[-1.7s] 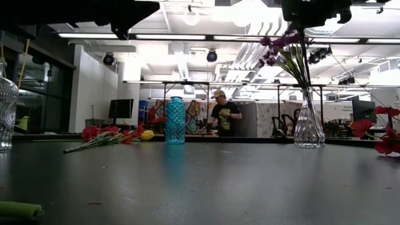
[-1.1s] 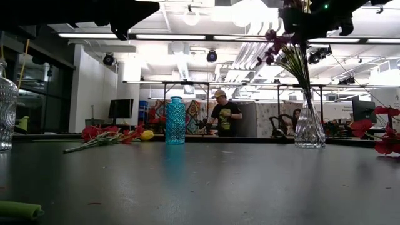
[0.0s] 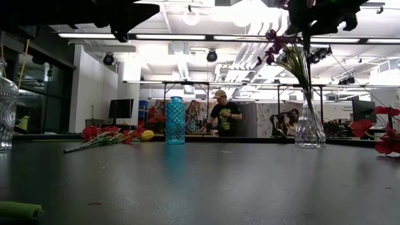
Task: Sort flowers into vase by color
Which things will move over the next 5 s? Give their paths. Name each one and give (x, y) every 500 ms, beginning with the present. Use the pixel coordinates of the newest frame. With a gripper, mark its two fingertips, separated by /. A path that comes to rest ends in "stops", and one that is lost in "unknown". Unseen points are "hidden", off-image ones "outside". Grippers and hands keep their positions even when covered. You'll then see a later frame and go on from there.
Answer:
purple flower bunch: (291, 66) (291, 66) (291, 66) (296, 64) (297, 61) (296, 62) (294, 62) (292, 62) (287, 56) (290, 53) (294, 49)
purple flower bunch: (306, 24) (311, 24) (316, 24) (316, 27) (313, 40) (310, 45) (307, 48) (304, 50) (299, 47) (306, 46) (307, 43)
right gripper: (288, 34)/(306, 34) (297, 32)/(312, 33) (306, 30)/(317, 31) (309, 40)/(319, 41) (306, 52)/(315, 54) (302, 57)/(312, 59) (300, 60)/(310, 63) (298, 64)/(309, 66) (295, 64)/(305, 67) (302, 65)/(312, 69) (303, 60)/(312, 64)

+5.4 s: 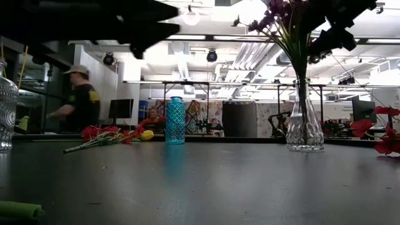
clear ribbed glass vase: (304, 119) (304, 119) (302, 119) (295, 119) (290, 120) (285, 120) stops
left gripper: (180, 28)/(178, 11) (267, 55)/(253, 46) (325, 77)/(300, 75) (321, 89)/(293, 87) (315, 95)/(291, 93) (310, 101)/(289, 99) (311, 103)/(289, 100) (320, 100)/(300, 95) (343, 91)/(348, 75) outside outside
right gripper: (298, 54)/(307, 56) (297, 52)/(306, 54) (295, 51)/(304, 53) (293, 44)/(302, 50) (292, 30)/(301, 43) (290, 15)/(299, 36) (304, 0)/(312, 16) (319, 0)/(325, 0) (308, 1)/(311, 1) (300, 6)/(305, 0) (290, 11)/(297, 0)

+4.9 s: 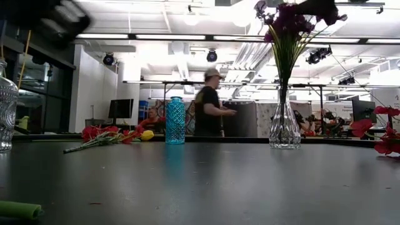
purple flower bunch: hidden hidden hidden hidden hidden hidden (9, 13) (97, 6) (143, 2) (153, 7) (174, 14)
thick green flower stem: (19, 210) (21, 208) (30, 198) (35, 194) stops
left gripper: outside outside outside outside outside outside outside outside (159, 4)/(161, 1) (166, 14)/(169, 9) (186, 24)/(190, 18)
right gripper: (294, 10)/(300, 0) (281, 14)/(289, 0) (287, 7)/(293, 0) (291, 5)/(296, 0) (290, 7)/(296, 0) (290, 8)/(295, 0) (289, 9)/(295, 0) (294, 14)/(298, 0) (267, 20)/(267, 0) (229, 35)/(224, 1) (209, 43)/(204, 1)

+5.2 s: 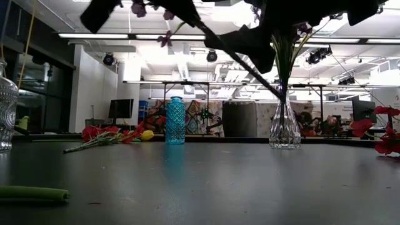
purple flower bunch: (184, 16) (202, 14) (207, 23) (209, 19) (206, 19) hidden hidden hidden hidden hidden (203, 5)
left gripper: (196, 27)/(201, 21) (211, 25)/(215, 18) (213, 29)/(217, 22) (209, 31)/(213, 18) (161, 51)/(176, 30) outside outside outside outside outside (203, 30)/(202, 27)
right gripper: (204, 43)/(201, 0) (204, 47)/(205, 5) (205, 39)/(207, 20) (206, 28)/(208, 21) (214, 20)/(215, 15) outside outside outside outside outside outside

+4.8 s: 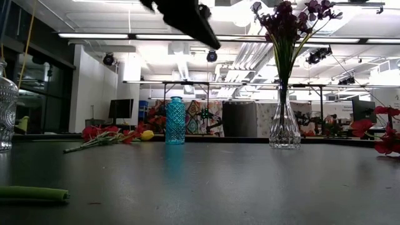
purple flower bunch: (203, 5) hidden hidden (237, 1) (235, 2) (227, 4) (219, 6) (191, 3) (163, 4) (175, 8) (190, 13)
left gripper: (217, 49)/(221, 45) (181, 0)/(175, 0) outside (199, 0)/(195, 0) outside (201, 0)/(200, 0) (201, 0)/(200, 0) (188, 0)/(187, 0) (165, 0)/(160, 0) (177, 1)/(171, 0) (191, 6)/(186, 4)
right gripper: outside outside outside outside (214, 0)/(218, 0) (208, 0)/(212, 0) (203, 0)/(211, 0) (198, 1)/(211, 0) (198, 10)/(213, 0) (185, 23)/(198, 3) (181, 24)/(195, 9)

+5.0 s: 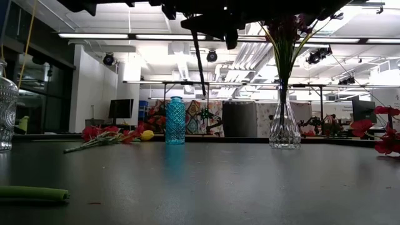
purple flower bunch: (190, 13) (191, 13) (242, 3) (247, 6) (251, 9) (243, 15) (235, 21) (229, 25) (231, 28) (233, 29) (240, 25)
left gripper: (191, 6)/(186, 4) (197, 9)/(182, 6) (175, 12)/(171, 0) (161, 21)/(156, 8) (148, 31)/(140, 16) (151, 33)/(145, 20) (154, 36)/(149, 24) (157, 38)/(153, 27) stops
right gripper: (181, 24)/(195, 9) (181, 15)/(193, 14) (236, 0)/(244, 0) (239, 9)/(247, 9) (242, 18)/(251, 18) (240, 26)/(249, 25) (238, 35)/(247, 33) (236, 43)/(245, 39) (237, 45)/(247, 42) (238, 47)/(249, 43) (244, 46)/(253, 42)

